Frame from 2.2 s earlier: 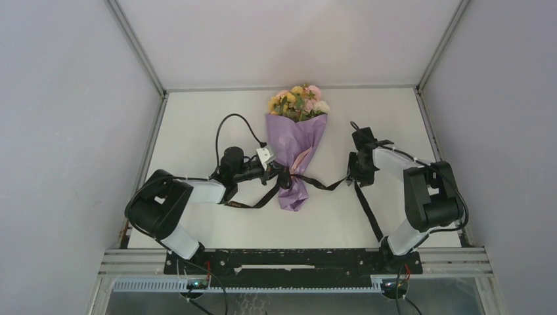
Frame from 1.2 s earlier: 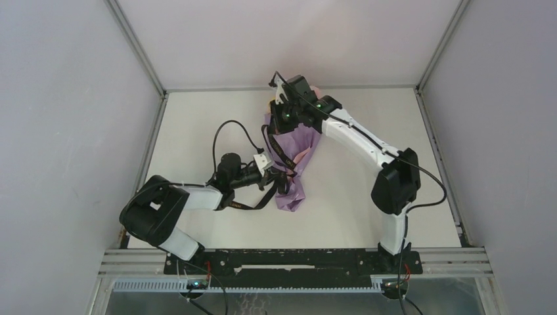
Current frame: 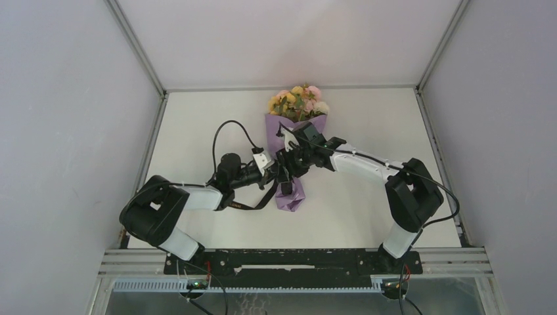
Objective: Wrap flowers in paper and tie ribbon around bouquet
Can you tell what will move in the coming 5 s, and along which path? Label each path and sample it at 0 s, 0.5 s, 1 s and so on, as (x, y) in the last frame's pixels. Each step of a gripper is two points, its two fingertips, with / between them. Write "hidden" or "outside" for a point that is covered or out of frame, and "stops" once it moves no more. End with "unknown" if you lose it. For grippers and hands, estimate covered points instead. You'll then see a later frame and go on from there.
black ribbon: (275, 185) (274, 184) (273, 183) (273, 183) (273, 183) (273, 183) (273, 183) (272, 184) (283, 189) (286, 189) (289, 199)
robot's left gripper: (284, 171)/(284, 171) (272, 159)/(282, 171) (253, 139)/(263, 150) (257, 149)/(254, 161) (262, 148)/(260, 157) (261, 154)/(260, 158) (261, 153)/(261, 153) (265, 179)/(265, 179) (310, 188)/(310, 188) (324, 190)/(324, 190) (304, 169)/(303, 187)
robot's right gripper: (279, 181)/(285, 177) (287, 177)/(287, 177) (287, 177)/(287, 177) (287, 177)/(287, 177) (291, 176)/(291, 176) (291, 176)/(291, 176) (291, 177)/(291, 177) (291, 170)/(291, 170) (289, 165)/(289, 165) stops

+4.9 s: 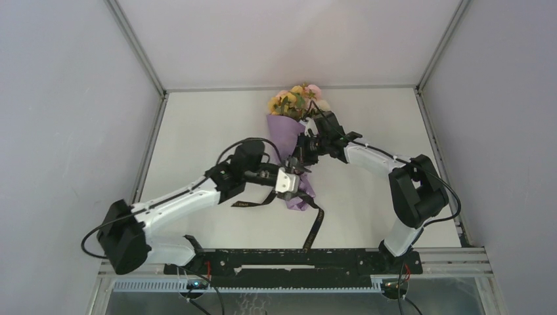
black ribbon: (290, 199) (285, 198) (285, 198) (285, 198) (284, 196) (281, 193) (280, 194) (279, 194) (278, 195) (280, 196) (285, 199)
robot's left gripper: (311, 173)/(308, 193) (269, 163)/(281, 178) (276, 165)/(286, 178) (280, 166)/(286, 173) (282, 168)/(282, 168) (255, 171)/(255, 171) (246, 179)/(246, 179) (244, 179)/(244, 179) (243, 177)/(240, 188) (266, 171)/(264, 184) (283, 170)/(281, 178)

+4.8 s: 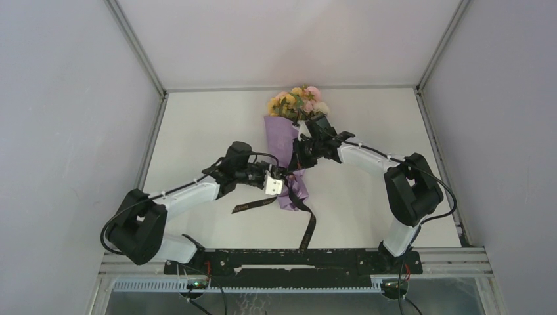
black ribbon: (285, 199) (286, 199) (287, 199) (286, 198) (283, 196) (280, 195) (279, 194) (278, 194) (271, 197) stops
robot's left gripper: (282, 170)/(281, 179) (284, 174)/(283, 182) (282, 178)/(282, 178) (283, 177)/(284, 185) (292, 179)/(292, 183) (272, 177)/(272, 177) (273, 176)/(273, 176) (277, 175)/(277, 175) (276, 169)/(276, 169) (276, 167)/(276, 167) (277, 172)/(277, 172)
robot's right gripper: (289, 170)/(289, 170) (290, 170)/(290, 170) (292, 172)/(292, 172) (290, 171)/(290, 171) (291, 171)/(291, 171) (292, 172)/(292, 172) (291, 169)/(296, 168) (284, 184)/(288, 181) (267, 208)/(268, 207) (262, 206)/(265, 202) (288, 189)/(297, 176)

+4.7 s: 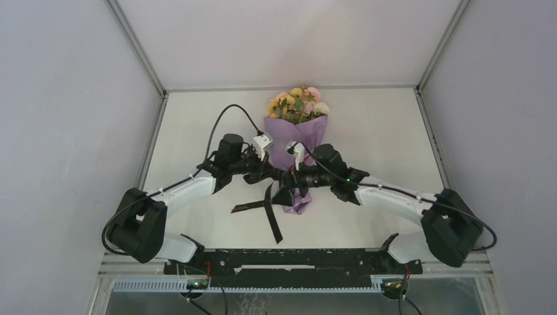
robot's left gripper: (276, 170)/(276, 170) (278, 172)/(278, 172) (279, 172)/(279, 172) (279, 173)/(279, 173) (274, 173)/(279, 188) (281, 181)/(281, 181) (282, 185)/(282, 185) (280, 187)/(280, 187) (276, 187)/(276, 187) (277, 184)/(277, 184) (280, 182)/(280, 182)
robot's right gripper: (271, 200)/(281, 187) (288, 183)/(294, 170) (277, 178)/(280, 167) (279, 176)/(279, 176) (280, 181)/(280, 181) (280, 180)/(280, 180) (289, 168)/(293, 165) (288, 174)/(292, 172) (285, 173)/(290, 171) stops

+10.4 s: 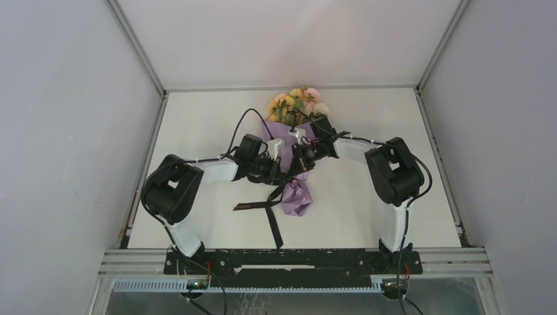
robot's left gripper: (286, 184)/(286, 184) (285, 183)/(288, 185) (265, 167)/(267, 186) (254, 171)/(252, 189) (254, 183)/(254, 183) (251, 182)/(251, 182) (253, 181)/(253, 183) (276, 153)/(275, 163) (293, 161)/(291, 170) (292, 169)/(290, 175) (292, 171)/(292, 171)
robot's right gripper: (287, 176)/(287, 176) (292, 173)/(292, 173) (290, 173)/(290, 173) (291, 172)/(291, 172) (296, 170)/(296, 170) (305, 173)/(305, 173) (300, 171)/(300, 171) stops

